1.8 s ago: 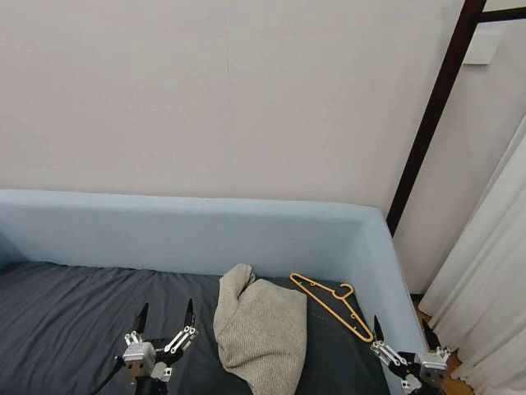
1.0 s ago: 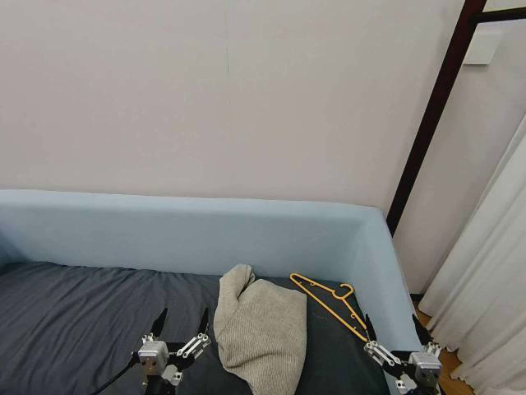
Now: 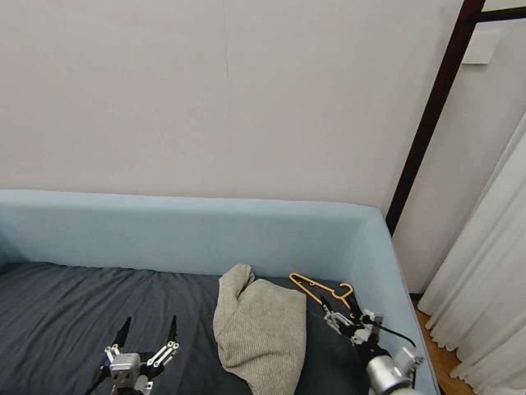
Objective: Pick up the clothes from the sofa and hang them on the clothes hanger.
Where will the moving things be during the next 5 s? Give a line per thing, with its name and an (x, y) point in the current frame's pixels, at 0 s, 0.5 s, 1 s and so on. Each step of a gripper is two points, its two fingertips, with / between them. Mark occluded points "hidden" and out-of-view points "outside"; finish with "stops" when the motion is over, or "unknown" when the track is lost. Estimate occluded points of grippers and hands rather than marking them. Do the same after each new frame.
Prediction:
beige knit jacket: (261, 331) (261, 331) (261, 331) (262, 331) (266, 328) (288, 306) (312, 266) (324, 251) (326, 263) (304, 310) (286, 352)
robot's left gripper: (134, 319)/(175, 318) (91, 336)/(135, 327) (98, 336)/(141, 327) (99, 336)/(142, 327) (100, 337)/(142, 327) (100, 338)/(143, 328) (98, 336)/(141, 326) (101, 336)/(143, 326) (99, 337)/(142, 327) (97, 335)/(141, 325) (96, 339)/(139, 328)
robot's right gripper: (352, 301)/(327, 297) (317, 323)/(298, 310) (312, 332)/(295, 318) (301, 333)/(292, 326) (300, 322)/(300, 322) (305, 262)/(305, 262) (326, 204)/(326, 204) (330, 195)/(330, 195) (344, 195)/(344, 195) (315, 234)/(315, 234) (306, 309)/(306, 308)

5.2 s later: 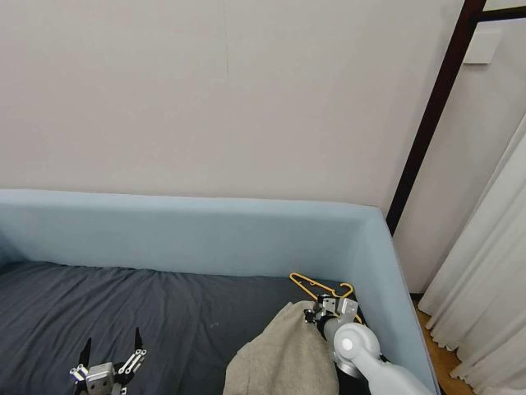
beige knit jacket: (284, 360) (280, 355) (279, 354) (279, 354) (279, 354) (279, 354) (279, 353) (280, 337) (282, 309) (280, 313) (277, 325)
robot's left gripper: (91, 341)/(135, 330) (97, 344)/(140, 334) (99, 343)/(142, 333) (100, 342)/(142, 332) (95, 343)/(138, 333) (97, 342)/(140, 333) (97, 343)/(140, 333) (97, 342)/(140, 331) (98, 338)/(142, 327) (96, 339)/(140, 328) (135, 332)/(173, 335)
robot's right gripper: (307, 310)/(307, 310) (303, 288)/(293, 287) (334, 300)/(311, 294) (344, 371)/(314, 367) (328, 392)/(305, 391) (326, 389)/(310, 389) (312, 383)/(312, 383) (308, 332)/(308, 332) (288, 231)/(288, 231) (328, 154)/(328, 154) (285, 266)/(285, 266)

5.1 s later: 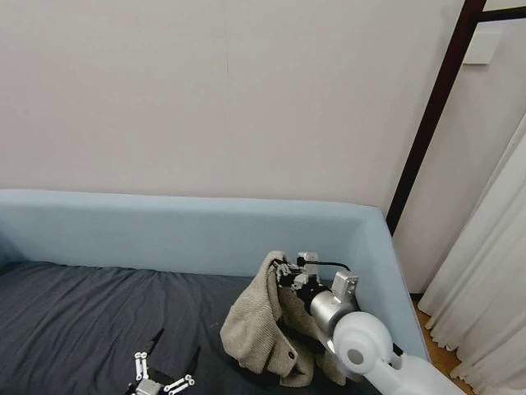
beige knit jacket: (276, 328) (269, 320) (266, 314) (266, 312) (264, 313) stops
robot's left gripper: (151, 331)/(187, 342) (211, 333)/(234, 362) (226, 332)/(249, 360) (240, 331)/(267, 359) (251, 336)/(277, 366) (260, 335)/(287, 361) (256, 326)/(284, 346) (259, 325)/(276, 337) (256, 330)/(258, 332) (236, 324)/(236, 324) (242, 334)/(243, 334)
robot's right gripper: (278, 261)/(278, 261) (258, 246)/(258, 246) (254, 236)/(254, 236) (254, 236)/(254, 236) (253, 236)/(253, 236) (252, 236)/(252, 236) (251, 238)/(251, 238) (252, 240)/(252, 240) (252, 241)/(252, 241) (258, 237)/(257, 237) (254, 242)/(254, 242)

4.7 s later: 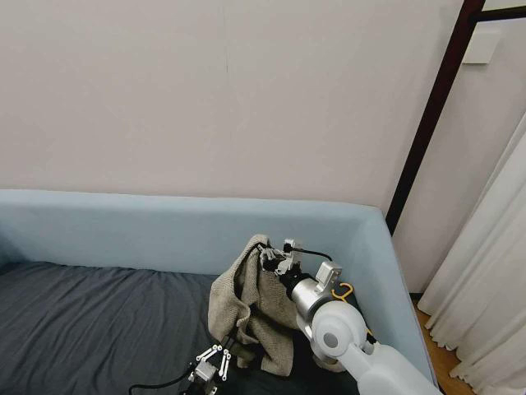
beige knit jacket: (265, 314) (259, 315) (258, 315) (256, 314) (258, 312) (258, 310) (234, 299) (213, 313) (218, 340) (220, 345) (220, 344)
robot's left gripper: (235, 329)/(235, 329) (245, 332)/(251, 336) (236, 329)/(260, 345) (239, 329)/(264, 343) (241, 335)/(251, 340) (235, 332)/(235, 332) (170, 257)/(170, 257) (140, 225)/(141, 225) (169, 319)/(169, 319) (168, 321)/(168, 321) (159, 317)/(159, 317)
robot's right gripper: (258, 240)/(257, 240) (251, 244)/(251, 244) (249, 244)/(249, 244) (245, 245)/(244, 245) (246, 241)/(246, 241) (251, 236)/(251, 236) (260, 226)/(260, 226) (255, 236)/(255, 236) (229, 291)/(229, 291) (245, 283)/(232, 288) (237, 306)/(212, 321)

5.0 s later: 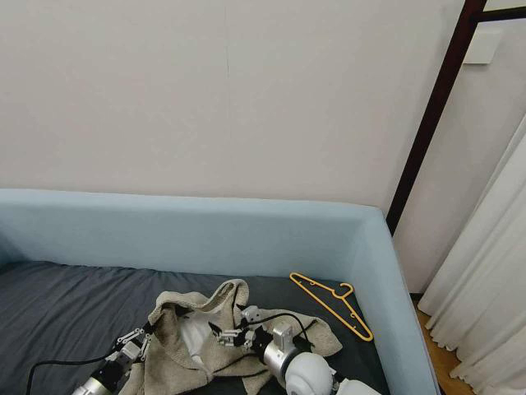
beige knit jacket: (220, 344) (219, 344) (219, 344) (218, 343) (217, 339) (214, 344) (214, 355) (218, 357) stops
robot's left gripper: (159, 317)/(159, 317) (152, 313)/(152, 313) (152, 312)/(152, 312) (155, 313)/(155, 313) (155, 314)/(155, 314) (137, 296)/(137, 296) (145, 306)/(146, 306) (148, 307)/(148, 307) (147, 307)/(147, 307) (149, 307)/(149, 307) (152, 307)/(152, 307)
robot's right gripper: (237, 306)/(212, 321) (233, 347)/(209, 372) (244, 357)/(223, 383) (238, 362)/(227, 375) (230, 354)/(230, 354) (227, 288)/(227, 288) (279, 334)/(279, 334) (320, 335)/(312, 341) (279, 314)/(264, 339) (279, 320)/(273, 352) (266, 320)/(261, 351)

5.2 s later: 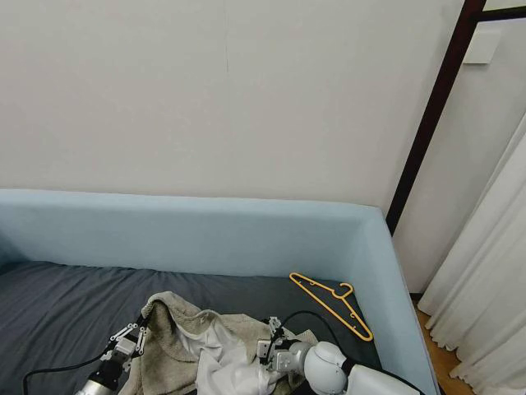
beige knit jacket: (219, 357) (219, 352) (218, 346) (218, 341) (216, 282) (236, 326) (238, 339) (233, 337) stops
robot's left gripper: (151, 308)/(151, 308) (152, 309)/(152, 309) (151, 310)/(151, 310) (132, 277)/(132, 277) (88, 194)/(88, 194) (167, 307)/(167, 307) (146, 295)/(146, 295) (145, 290)/(145, 290) (152, 288)/(152, 288) stops
robot's right gripper: (263, 322)/(260, 353) (270, 329)/(269, 346) (257, 330)/(257, 330) (268, 273)/(268, 273) (313, 187)/(313, 187) (307, 298)/(307, 298) (294, 305)/(289, 307) (321, 275)/(303, 277) (340, 290)/(319, 296) (361, 302)/(339, 307) (364, 301)/(342, 305)

